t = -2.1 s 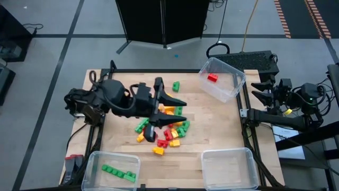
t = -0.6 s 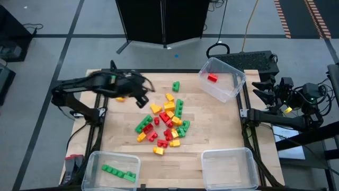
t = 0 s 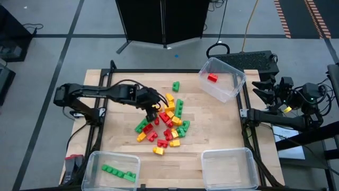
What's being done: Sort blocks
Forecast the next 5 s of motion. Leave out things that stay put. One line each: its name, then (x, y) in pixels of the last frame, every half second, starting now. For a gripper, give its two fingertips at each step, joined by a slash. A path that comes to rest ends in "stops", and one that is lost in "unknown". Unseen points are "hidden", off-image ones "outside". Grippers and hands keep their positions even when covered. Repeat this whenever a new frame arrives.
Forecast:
red block: (156, 121) (156, 121) (157, 121) (159, 122) (161, 122) (164, 120) (175, 100) (190, 69) (206, 64) (213, 64) (209, 74)
robot's left gripper: (157, 104)/(159, 109) (155, 110)/(156, 116) (157, 116)/(158, 121) (158, 119)/(159, 124) (159, 122)/(160, 122) (162, 120)/(162, 120) (173, 107)/(173, 107) (191, 68)/(191, 68) (210, 60)/(210, 60) (212, 64)/(212, 64) (215, 67)/(215, 67)

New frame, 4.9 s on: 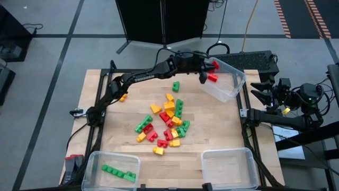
red block: (213, 67) (189, 102) (188, 114) (196, 118) (197, 118) stops
robot's left gripper: (214, 66)/(215, 66) (214, 63)/(216, 67) (198, 81)/(199, 86) (193, 101)/(194, 107) (197, 107)/(198, 112) (196, 111)/(198, 116) (197, 112)/(198, 117) (197, 111)/(198, 116) (196, 116)/(197, 121) (195, 118)/(196, 121) (198, 119)/(198, 120)

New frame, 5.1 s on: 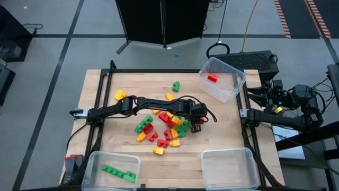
red block: (199, 120) (203, 118) (207, 113) (211, 95) (215, 58) (218, 64) (219, 60) (208, 61) (209, 67) (212, 69) (211, 77)
robot's left gripper: (199, 119)/(199, 120) (203, 117)/(203, 117) (205, 113)/(205, 113) (214, 91)/(214, 91) (213, 57)/(213, 57) (217, 64)/(217, 65) (218, 58)/(219, 58) (205, 61)/(205, 61) (210, 67)/(210, 68) (212, 65)/(212, 67) (212, 63)/(213, 68)
robot's right gripper: (247, 94)/(247, 89) (247, 93)/(247, 88) (247, 93)/(247, 88) (247, 92)/(248, 87) (247, 90)/(248, 86) (247, 89)/(249, 84) (248, 87)/(250, 83) stops

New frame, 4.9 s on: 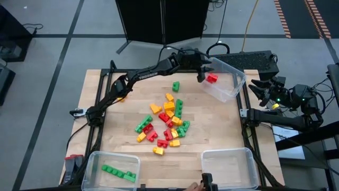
robot's left gripper: (212, 63)/(213, 68) (201, 66)/(201, 72) (176, 94)/(176, 99) (173, 96)/(174, 101) (173, 96)/(175, 101) (169, 100)/(170, 105) (167, 104)/(168, 109) (169, 104)/(170, 107) (169, 96)/(170, 98) (171, 89)/(172, 91) (166, 94)/(167, 97)

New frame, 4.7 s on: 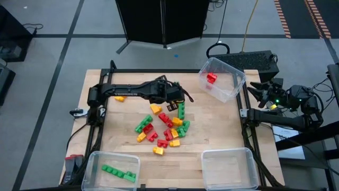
large yellow block: (172, 105) (169, 106) (170, 107) (173, 107) (173, 107) (173, 107) (177, 103) (205, 111) (223, 138) (223, 162) (224, 166)
robot's left gripper: (171, 89)/(172, 92) (165, 96)/(166, 99) (169, 95)/(171, 103) (173, 93)/(173, 102) (176, 96)/(176, 104) (175, 100)/(175, 104) (176, 98)/(176, 101) (207, 101)/(207, 105) (224, 136)/(223, 140) (223, 163)/(222, 168) (223, 160)/(222, 172)
robot's right gripper: (247, 88)/(250, 83) (247, 88)/(250, 84) (247, 89)/(249, 85) (247, 89)/(249, 85) (247, 90)/(249, 85) (246, 90)/(249, 86) (246, 90)/(249, 86) (246, 90)/(249, 86) (246, 93)/(248, 89) stops

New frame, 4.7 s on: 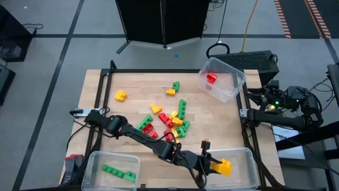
large yellow block: (221, 167) (226, 165) (230, 163) (233, 162) stops
rounded yellow block: (177, 121) hidden hidden hidden (177, 121) hidden hidden (211, 131) (221, 149) (215, 163) (220, 167)
robot's left gripper: (223, 164)/(222, 169) (224, 159)/(222, 172) (186, 111)/(189, 122) (182, 113)/(182, 122) (179, 116)/(178, 125) (177, 118)/(177, 121) (180, 115)/(180, 118) (210, 128)/(210, 133) (221, 148)/(221, 152) (219, 159)/(218, 167) (213, 135)/(215, 149)

